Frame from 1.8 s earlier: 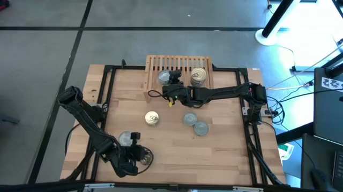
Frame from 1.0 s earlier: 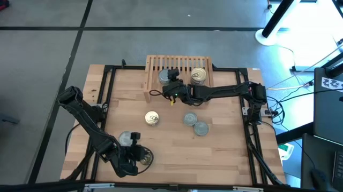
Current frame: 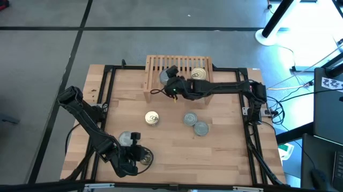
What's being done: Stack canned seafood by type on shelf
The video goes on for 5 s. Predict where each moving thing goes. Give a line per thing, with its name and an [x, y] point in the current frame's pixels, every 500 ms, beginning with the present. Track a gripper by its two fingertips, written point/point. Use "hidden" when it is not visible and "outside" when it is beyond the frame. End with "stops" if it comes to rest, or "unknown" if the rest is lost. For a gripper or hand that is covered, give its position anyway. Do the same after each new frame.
robot's left gripper: [148, 153]/[148, 153] [148, 153]/[148, 153] [148, 153]/[148, 153] [148, 153]/[148, 153] [148, 153]/[148, 153] [148, 153]/[148, 153] [151, 150]/[151, 150] [154, 145]/[154, 145] [157, 143]/[157, 144] [160, 137]/[160, 137] [164, 131]/[164, 131]
robot's right gripper: [174, 76]/[170, 70] [176, 74]/[171, 68] [178, 72]/[172, 67] [179, 71]/[172, 67] [177, 68]/[170, 64] [174, 63]/[169, 58] [177, 68]/[175, 60] [182, 99]/[182, 91] [199, 137]/[197, 127] [204, 138]/[202, 129] [211, 134]/[211, 124]

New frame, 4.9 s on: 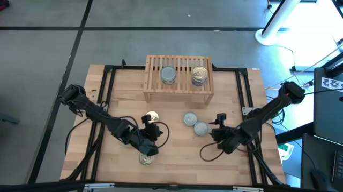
robot's left gripper: [163, 132]/[163, 133] [167, 130]/[167, 130] [162, 130]/[162, 130] [183, 132]/[183, 132] [188, 123]/[188, 123] [188, 118]/[189, 122] [190, 125]/[189, 129] [190, 123]/[189, 128] [189, 123]/[188, 128] [188, 124]/[188, 126] [188, 126]/[188, 126]
robot's right gripper: [210, 133]/[209, 124] [208, 139]/[207, 129] [206, 139]/[205, 129] stops

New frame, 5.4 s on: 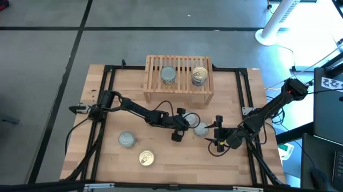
silver can: [189, 119] [189, 120] [188, 124] [188, 126] [189, 126] [189, 127] [189, 127] [188, 127] [188, 128] [187, 129] [183, 131]
robot's left gripper: [189, 126]/[189, 126] [189, 126]/[189, 126] [189, 129]/[189, 129] [188, 133]/[188, 133] [189, 132]/[189, 132] [190, 132]/[190, 132] [190, 132]/[190, 132] [190, 131]/[190, 132] [190, 131]/[190, 132] [188, 127]/[188, 132] [175, 126]/[175, 128]
robot's right gripper: [205, 139]/[205, 128] [202, 137]/[202, 127] [199, 138]/[199, 129] [196, 140]/[196, 131] [194, 139]/[193, 132] [193, 138]/[193, 130] [191, 134]/[191, 126] [191, 132]/[191, 126] [191, 133]/[190, 128] [191, 133]/[190, 129] [186, 136]/[186, 131]

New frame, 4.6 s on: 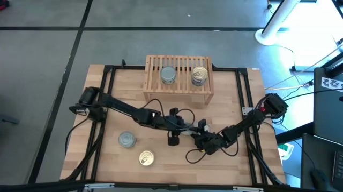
silver can: [186, 129] [182, 131] [179, 132] [178, 131] [176, 124] [170, 108] [168, 96] [167, 93] [168, 91] [168, 89] [169, 88]
robot's left gripper: [186, 126]/[186, 130] [173, 127]/[173, 129] [168, 130]/[168, 130] [165, 126]/[165, 126] [162, 125]/[162, 126] [161, 125]/[161, 125] [162, 125]/[162, 125] [166, 108]/[166, 109] [166, 99]/[166, 99] [169, 97]/[169, 97] [169, 96]/[169, 96]
robot's right gripper: [190, 134]/[190, 129] [185, 136]/[185, 132] [183, 137]/[182, 132] [182, 136]/[181, 132] [181, 130]/[181, 126] [173, 113]/[173, 109] [171, 100]/[171, 96] [171, 98]/[170, 93] stops

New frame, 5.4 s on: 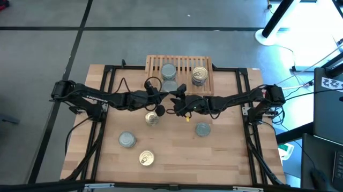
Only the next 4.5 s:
robot's left gripper: [169, 94]/[169, 94] [169, 92]/[169, 92] [170, 96]/[170, 96] [170, 105]/[170, 105] [170, 114]/[170, 114] [167, 126]/[167, 126] [164, 131]/[164, 131] [161, 126]/[161, 126] [155, 125]/[156, 127] [153, 123]/[153, 128]
robot's right gripper: [171, 98]/[170, 92] [171, 97]/[170, 90] [173, 93]/[172, 86] [173, 89]/[172, 81] [172, 94]/[172, 87] [178, 113]/[177, 106] [193, 133]/[191, 123] [207, 139]/[205, 129] [205, 141]/[204, 130] [196, 133]/[197, 123]

